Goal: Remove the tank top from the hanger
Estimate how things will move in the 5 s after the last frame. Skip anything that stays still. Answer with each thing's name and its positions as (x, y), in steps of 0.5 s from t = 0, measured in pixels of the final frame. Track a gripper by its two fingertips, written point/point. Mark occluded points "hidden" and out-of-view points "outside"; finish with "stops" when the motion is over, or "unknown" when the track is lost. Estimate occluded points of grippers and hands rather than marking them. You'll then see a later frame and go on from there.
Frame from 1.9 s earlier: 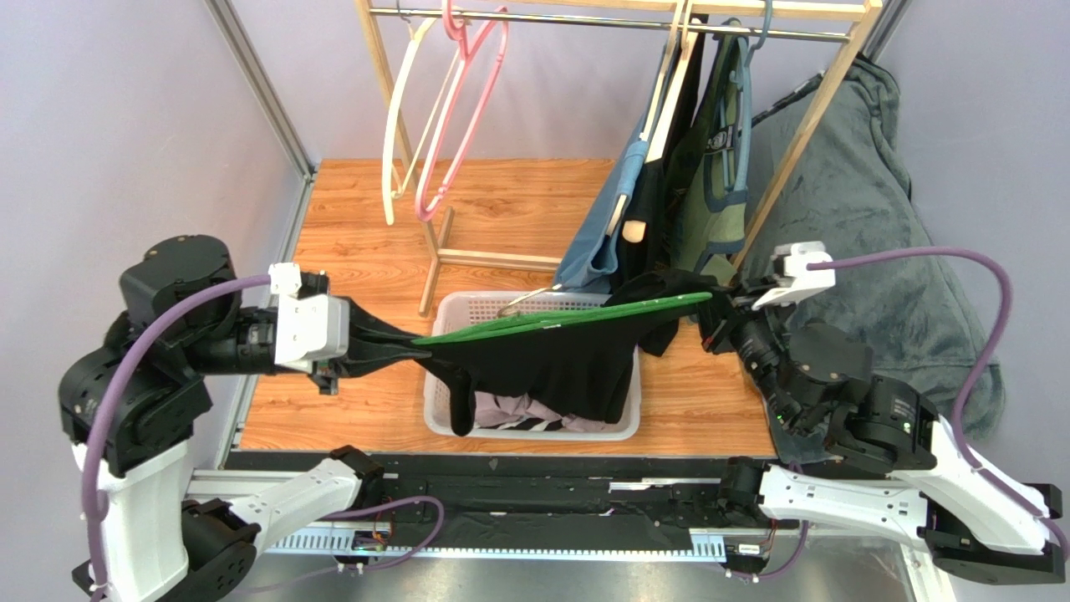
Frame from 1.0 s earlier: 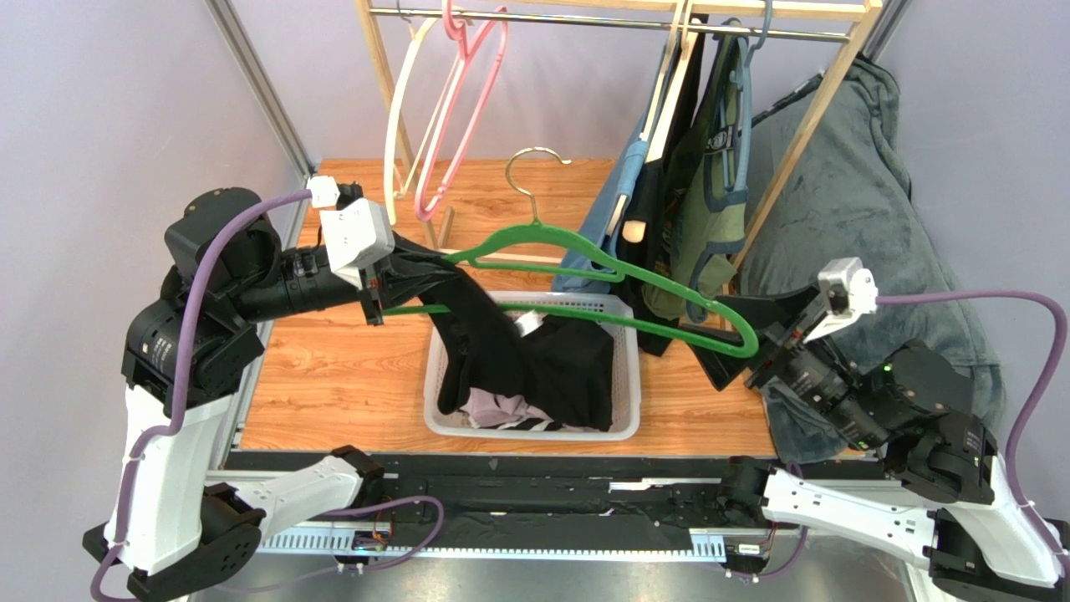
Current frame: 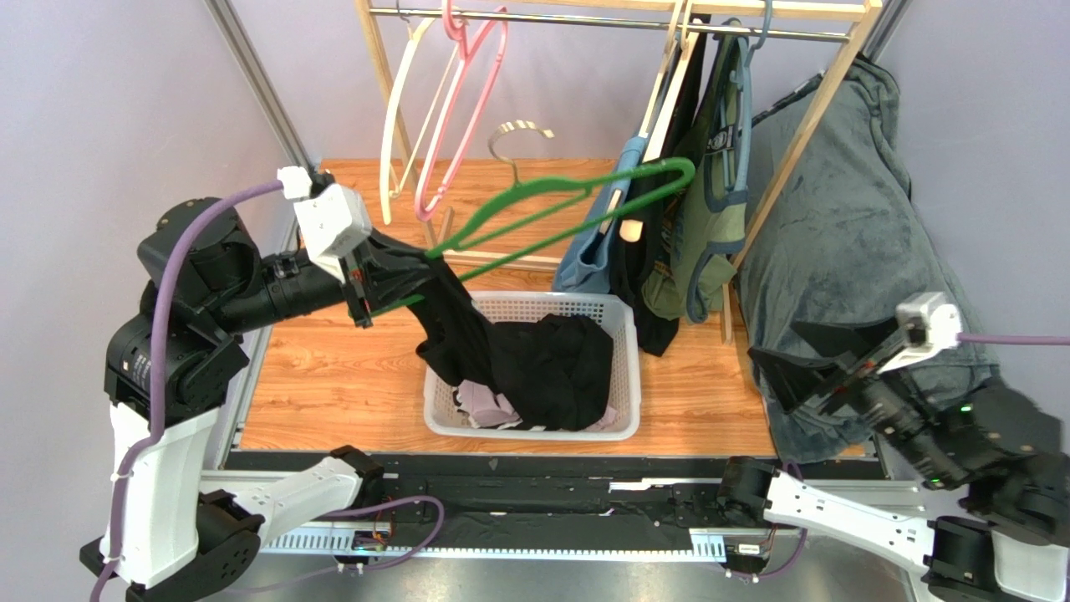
green hanger: (528, 224) (546, 334) (551, 364) (549, 361) (591, 323) (653, 294) (727, 310) (704, 313) (664, 311) (665, 311) (694, 311)
black tank top: (518, 356) (517, 377) (518, 383) (517, 382) (521, 362) (533, 345) (560, 351) (560, 353) (545, 353) stops
robot's left gripper: (448, 260)/(449, 263) (458, 350)/(458, 353) (463, 362)/(463, 365) (456, 368)/(456, 371) (475, 301)/(475, 318) (515, 223)/(516, 229) (494, 203)/(494, 203) (510, 301)/(514, 351) (511, 272)/(523, 326) (519, 289)/(520, 290) (509, 275)/(517, 308)
robot's right gripper: (747, 347)/(784, 325) (680, 339)/(705, 280) (594, 377)/(602, 317) (597, 362)/(598, 350) (631, 334)/(632, 333) (688, 299)/(689, 298) (747, 322)/(747, 321) (740, 326)/(740, 325) (707, 326)/(708, 325) (716, 324)/(716, 323) (735, 324)/(735, 323)

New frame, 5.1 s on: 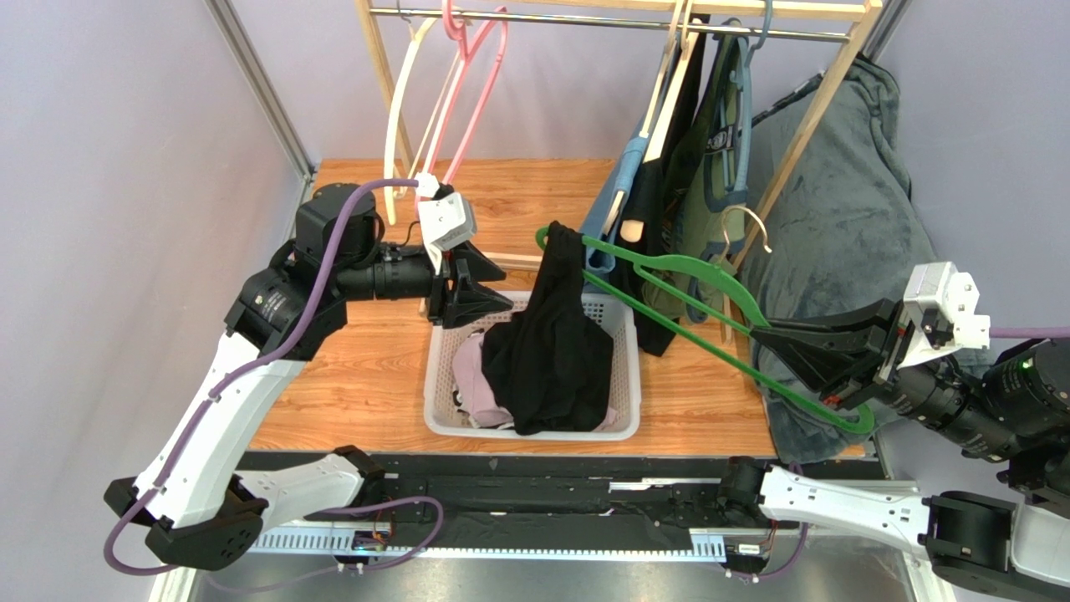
green hanger: (704, 311) (696, 311) (677, 309) (726, 319) (737, 356) (747, 328) (662, 388) (624, 383) (611, 377) (559, 356) (494, 277)
black tank top: (548, 351) (547, 351) (545, 351) (545, 341) (537, 315) (532, 361) stops
robot's left gripper: (505, 275)/(513, 302) (516, 273)/(529, 309) (523, 288)/(523, 288) (503, 255)/(503, 255) (498, 203)/(498, 203) (505, 256)/(518, 310) (481, 304)/(463, 384) (496, 348)/(483, 394) (488, 372)/(488, 372) (444, 367)/(444, 367) (369, 352)/(369, 352)
robot's right gripper: (748, 327)/(748, 326) (741, 327)/(741, 326) (724, 323)/(725, 322) (771, 335)/(772, 334) (780, 368)/(780, 367) (796, 347)/(797, 347) (688, 392)/(688, 391) (665, 385)/(665, 384) (656, 375)/(656, 374) (724, 347)/(737, 314) (817, 280)/(836, 266)

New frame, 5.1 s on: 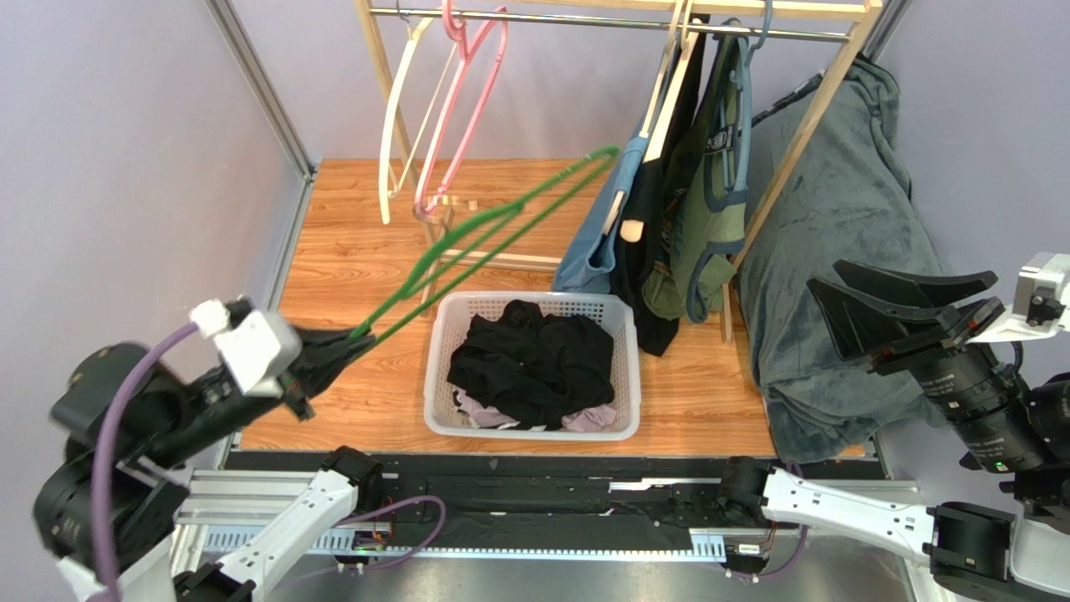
green hanger: (473, 247) (481, 187) (496, 117) (506, 97) (509, 106) stops
robot's left gripper: (375, 327)/(375, 327) (420, 245)/(420, 245) (445, 170)/(445, 170) (465, 150)/(465, 150) (473, 163)/(473, 163) (448, 157)/(487, 171) (428, 164)/(472, 212) (404, 192)/(445, 255) stops
robot's right gripper: (807, 277)/(828, 263) (755, 272)/(777, 258) (719, 268)/(742, 253) (706, 268)/(729, 252) (716, 272)/(738, 257) (710, 276)/(733, 261) (568, 192)/(622, 177) (570, 165)/(627, 163) (592, 140)/(642, 146) (602, 141)/(653, 155) (677, 143)/(730, 166)

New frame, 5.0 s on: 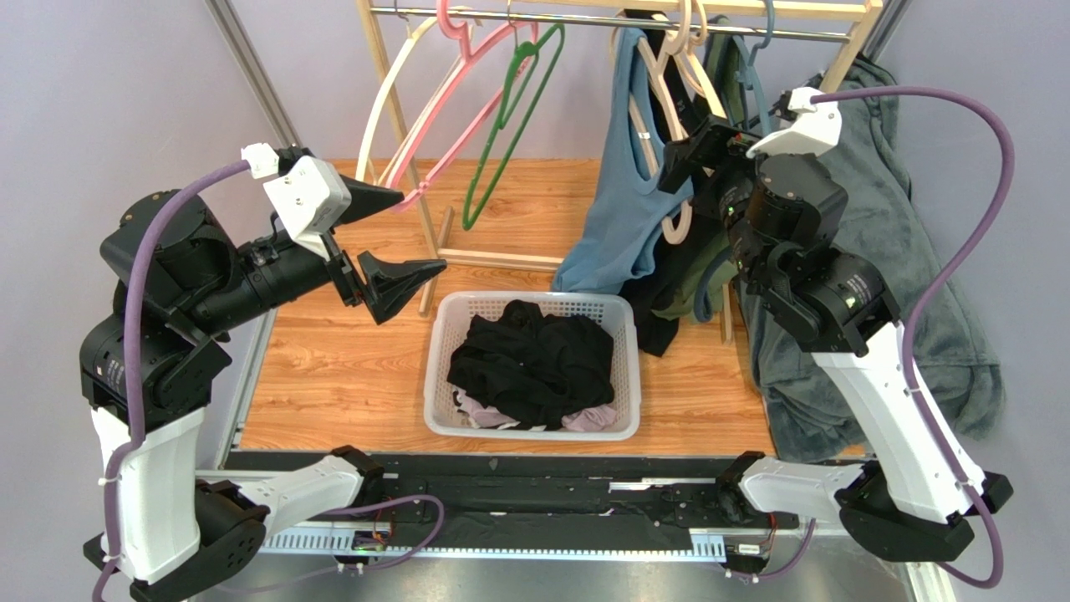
blue tank top: (622, 194) (623, 194) (618, 194) (617, 192) (606, 188) (603, 185) (604, 182) (616, 190) (611, 192) (582, 230) (576, 304)
cream hanger with thick hook: (659, 117) (657, 117) (657, 116) (654, 114) (634, 108) (627, 103) (630, 104) (638, 125) (644, 118) (623, 144) (578, 239)
robot's left gripper: (406, 194)/(448, 258) (404, 196)/(445, 260) (404, 197)/(445, 261) (405, 198)/(445, 262) (406, 199)/(446, 264) (407, 200)/(447, 264) (407, 201)/(446, 265) (405, 200)/(446, 263) (400, 201)/(441, 264) (400, 209)/(441, 272) (429, 232)/(460, 293)
robot's right gripper: (673, 143)/(725, 166) (650, 154)/(702, 168) (659, 161)/(679, 164) (670, 155)/(673, 155) (647, 145)/(650, 145) (662, 132)/(665, 131) (654, 129)/(657, 129) (683, 222)/(685, 221) (757, 178)/(759, 175) (692, 216)/(694, 214) (655, 285)/(656, 283)

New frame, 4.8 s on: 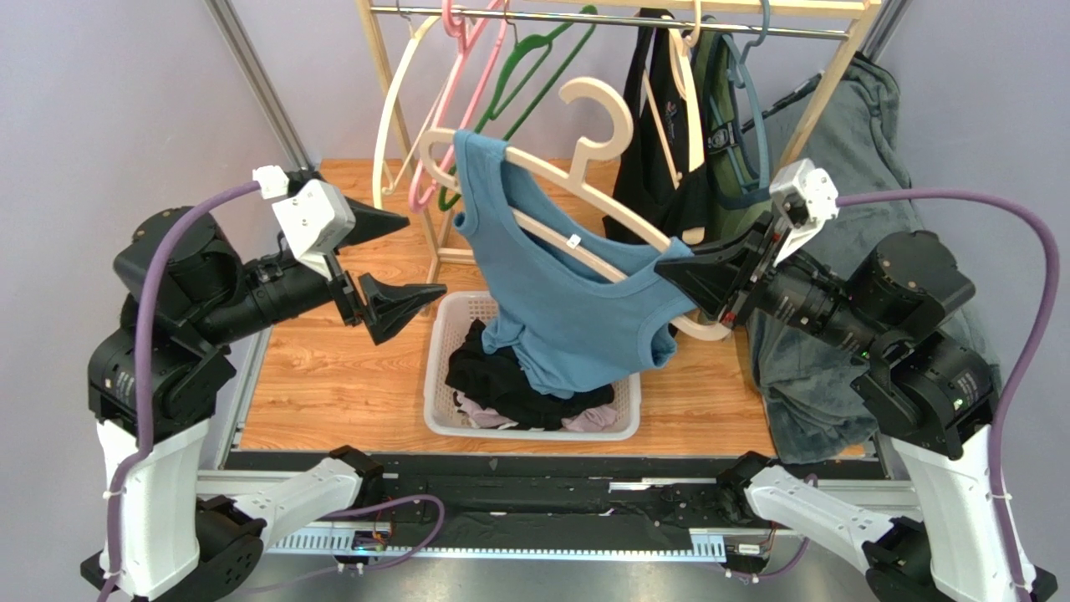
blue tank top: (572, 293) (580, 328) (573, 352) (569, 356) (560, 349) (547, 318) (548, 319) (547, 322) (554, 321) (548, 322) (545, 324)
cream hanger with thick hook: (578, 221) (577, 277) (571, 315) (563, 318) (546, 305) (520, 268) (519, 269) (519, 274) (517, 276) (501, 297) (493, 313)
robot's left gripper: (412, 219)/(448, 282) (435, 230)/(463, 296) (454, 252)/(458, 332) (490, 248)/(486, 317) (486, 293)/(486, 298) (454, 275)/(456, 281) (454, 280)/(455, 286) (456, 286)/(457, 292) (453, 286)/(454, 291) (429, 317)/(430, 323) (415, 320)/(416, 327)
robot's right gripper: (658, 264)/(659, 262) (661, 319)/(662, 317) (660, 348)/(661, 346) (654, 341)/(654, 338) (644, 329)/(647, 318) (696, 303)/(728, 272) (631, 306)/(658, 285) (615, 280)/(624, 271) (628, 277)/(628, 277) (675, 241)/(675, 241) (681, 256)/(681, 256)

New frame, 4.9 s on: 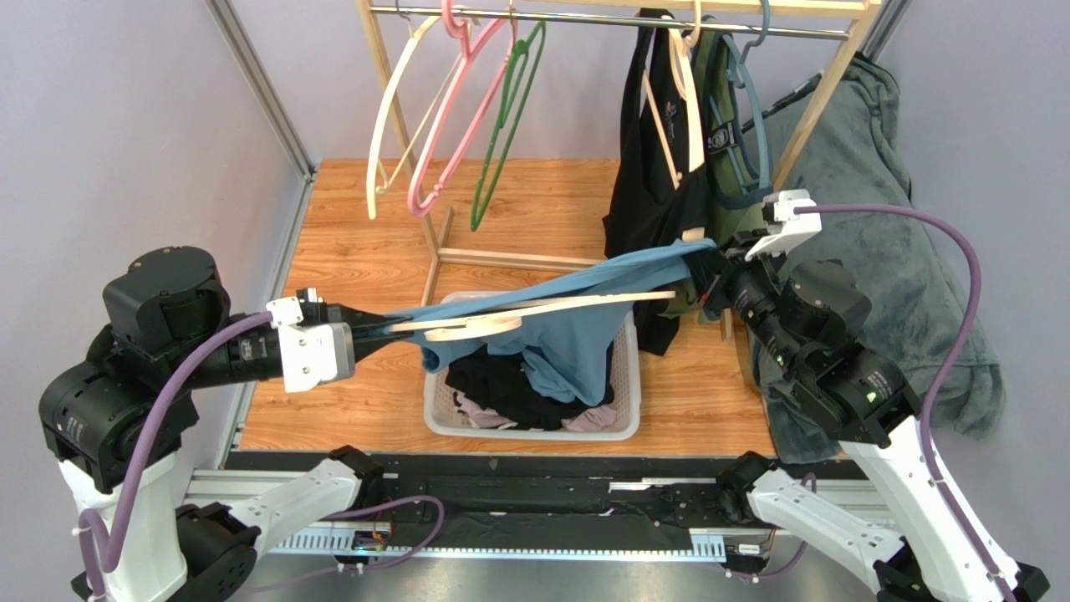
blue tank top: (547, 324) (527, 319) (500, 359) (500, 365) (500, 368) (503, 348) (511, 332) (512, 333) (509, 334) (506, 332) (500, 313)
cream hanger with thick hook: (493, 319) (490, 256) (524, 287) (535, 305) (539, 316) (558, 304) (593, 281) (595, 281) (594, 287) (597, 293) (660, 331)
robot's left gripper: (414, 320)/(415, 327) (419, 267)/(421, 273) (461, 295)/(462, 300) (478, 308)/(477, 314) (475, 308)/(475, 314) (466, 248)/(475, 316) (417, 224)/(449, 289) (461, 247)/(478, 284) (482, 252)/(482, 253) (469, 248)/(469, 248) (423, 200)/(423, 200)
robot's right gripper: (685, 250)/(685, 250) (674, 310)/(711, 291) (684, 323)/(718, 280) (633, 328)/(648, 288) (636, 335)/(641, 319) (649, 342)/(649, 341) (673, 329)/(674, 329) (674, 334)/(674, 333) (672, 341)/(673, 340) (675, 345)/(676, 345) (752, 389)/(752, 388)

